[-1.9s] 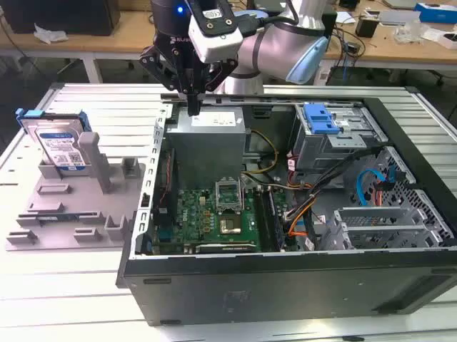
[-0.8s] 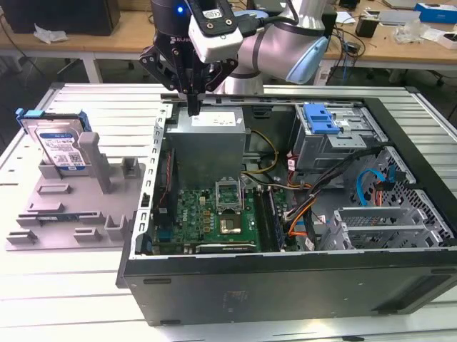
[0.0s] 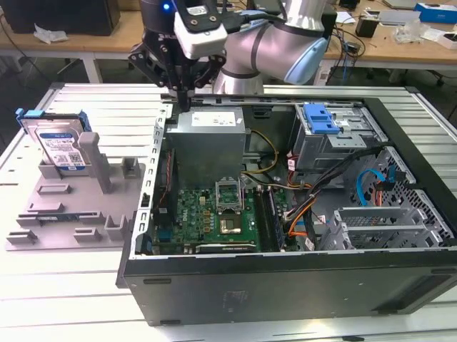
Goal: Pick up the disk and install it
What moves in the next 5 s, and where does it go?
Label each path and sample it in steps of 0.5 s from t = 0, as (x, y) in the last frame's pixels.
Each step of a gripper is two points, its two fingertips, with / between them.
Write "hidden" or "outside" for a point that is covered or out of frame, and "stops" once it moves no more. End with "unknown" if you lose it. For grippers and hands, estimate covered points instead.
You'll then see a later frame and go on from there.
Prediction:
gripper: (185, 109)/(184, 109) (170, 106)/(170, 106) (154, 102)/(153, 102) (136, 99)/(136, 99) (122, 98)/(122, 98) (105, 96)/(105, 96) (90, 94)/(90, 94) (78, 93)/(78, 93) (67, 91)/(66, 91) stops

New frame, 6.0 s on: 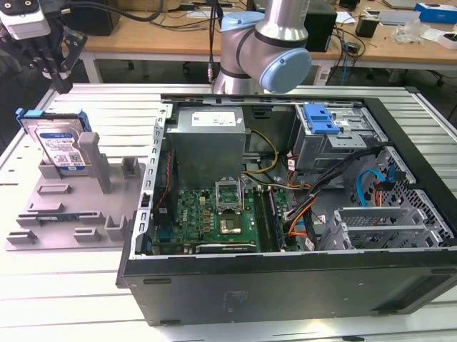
gripper: (66, 91)/(65, 91) (64, 91)/(64, 91) (63, 91)/(63, 91) (62, 91)/(62, 91) (61, 91)/(61, 91) (60, 92)/(60, 92) (60, 92)/(59, 92) (59, 92)/(59, 92) (59, 92)/(58, 92) (58, 92)/(58, 93) (62, 90)/(54, 95)

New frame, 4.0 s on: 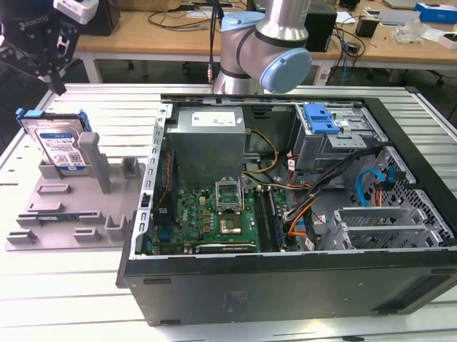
gripper: (59, 92)/(58, 92) (58, 92)/(58, 93) (62, 90)/(54, 95) (65, 86)/(50, 98) (64, 85)/(51, 98) (62, 85)/(52, 98) (62, 85)/(52, 98) (65, 85)/(56, 98) (64, 85)/(57, 98) (55, 87)/(48, 99) (46, 88)/(39, 101)

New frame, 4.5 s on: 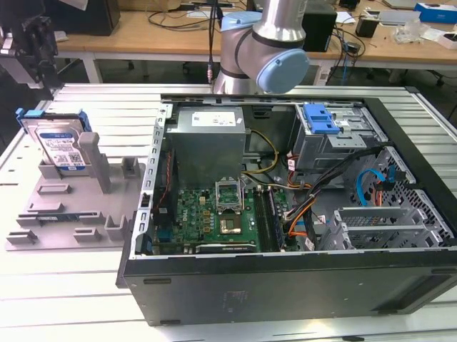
gripper: (55, 87)/(48, 99) (46, 88)/(39, 101) (40, 90)/(32, 103) (38, 93)/(30, 106) (38, 98)/(31, 110) (38, 101)/(31, 114) (39, 104)/(32, 117) (39, 106)/(33, 119) stops

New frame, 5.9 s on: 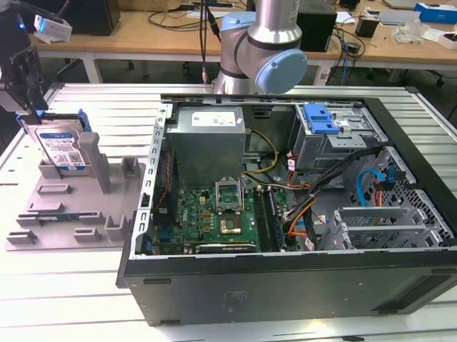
gripper: (41, 111)/(35, 124) (42, 114)/(36, 127) (43, 116)/(37, 129) (44, 118)/(38, 131) (45, 120)/(39, 134) (46, 122)/(40, 135) (46, 124)/(41, 134) stops

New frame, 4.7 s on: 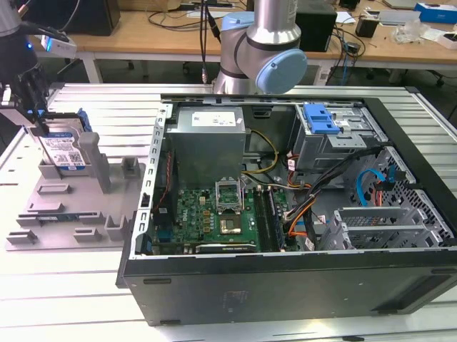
hard disk in blue caddy: (59, 142) (61, 140) (60, 140) (60, 139) (59, 137) (58, 135) (57, 132) (55, 129) (54, 125) (53, 122) (47, 110)
gripper: (46, 125)/(41, 135) (46, 126)/(42, 135) (46, 126)/(42, 135) (45, 124)/(41, 134) (44, 122)/(40, 132) (43, 120)/(39, 129) (41, 116)/(37, 126) (40, 114)/(35, 123) (37, 108)/(32, 117) (34, 102)/(29, 111) (29, 91)/(23, 100)

